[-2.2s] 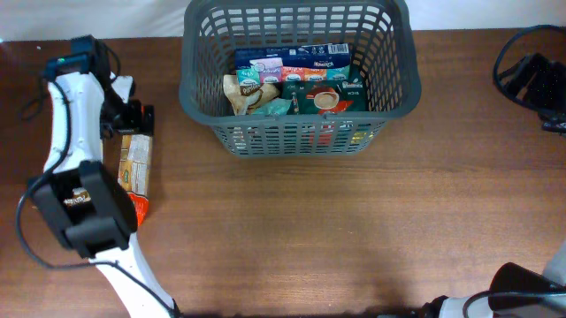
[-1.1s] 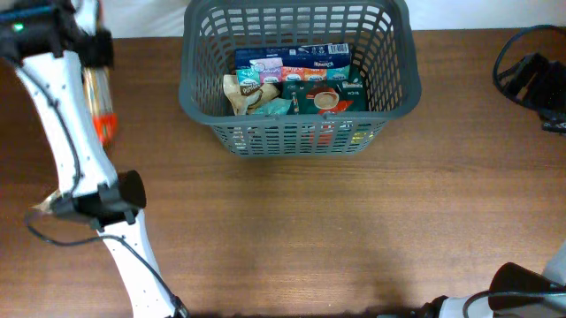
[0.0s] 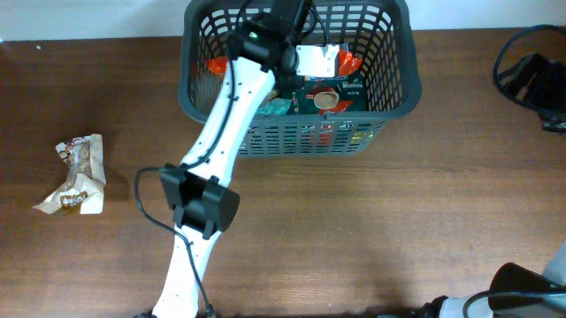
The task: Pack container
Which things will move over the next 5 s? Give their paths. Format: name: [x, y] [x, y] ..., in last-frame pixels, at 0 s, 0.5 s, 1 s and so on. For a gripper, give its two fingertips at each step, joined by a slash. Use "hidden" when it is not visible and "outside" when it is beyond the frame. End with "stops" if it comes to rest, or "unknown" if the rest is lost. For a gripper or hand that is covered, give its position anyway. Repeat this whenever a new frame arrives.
orange-ended spaghetti packet: [284, 64] [287, 84] stops
beige and brown pouch: [78, 177] [78, 177] [78, 177] [78, 177] [78, 177] [78, 177] [72, 134] [104, 86] [220, 87] [299, 98] [299, 98]
robot's left gripper: [298, 62]/[299, 66] [295, 39]/[304, 82] outside [8, 116]/[59, 110] [55, 153]/[93, 145] [73, 166]/[103, 159] [88, 156]/[89, 156] outside [289, 21]/[289, 21] [305, 97]/[305, 97] [284, 56]/[301, 99]

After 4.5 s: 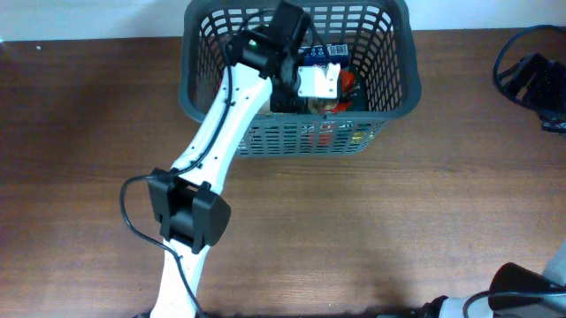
robot's left gripper: [305, 97]/[305, 97] [284, 56]/[301, 99] outside/[160, 1] [26, 31]/[91, 27] [36, 42]/[98, 37] [37, 42]/[98, 37] [37, 42]/[99, 38] [37, 42]/[99, 38] [37, 42]/[99, 38] [37, 42]/[99, 38] [75, 93]/[135, 91]
robot's right gripper: [497, 80]/[537, 109] [497, 80]/[537, 109] [497, 80]/[537, 109] [497, 80]/[537, 109] [443, 79]/[487, 98] [516, 60]/outside [467, 174]/[525, 188] [427, 197]/[473, 206] [419, 201]/[463, 210] stops

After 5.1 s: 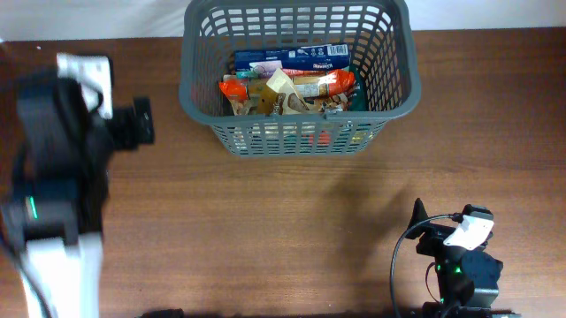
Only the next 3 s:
robot's left gripper: [81, 102]/[144, 100] [147, 176]/[200, 185] [162, 189]/[210, 199] stops

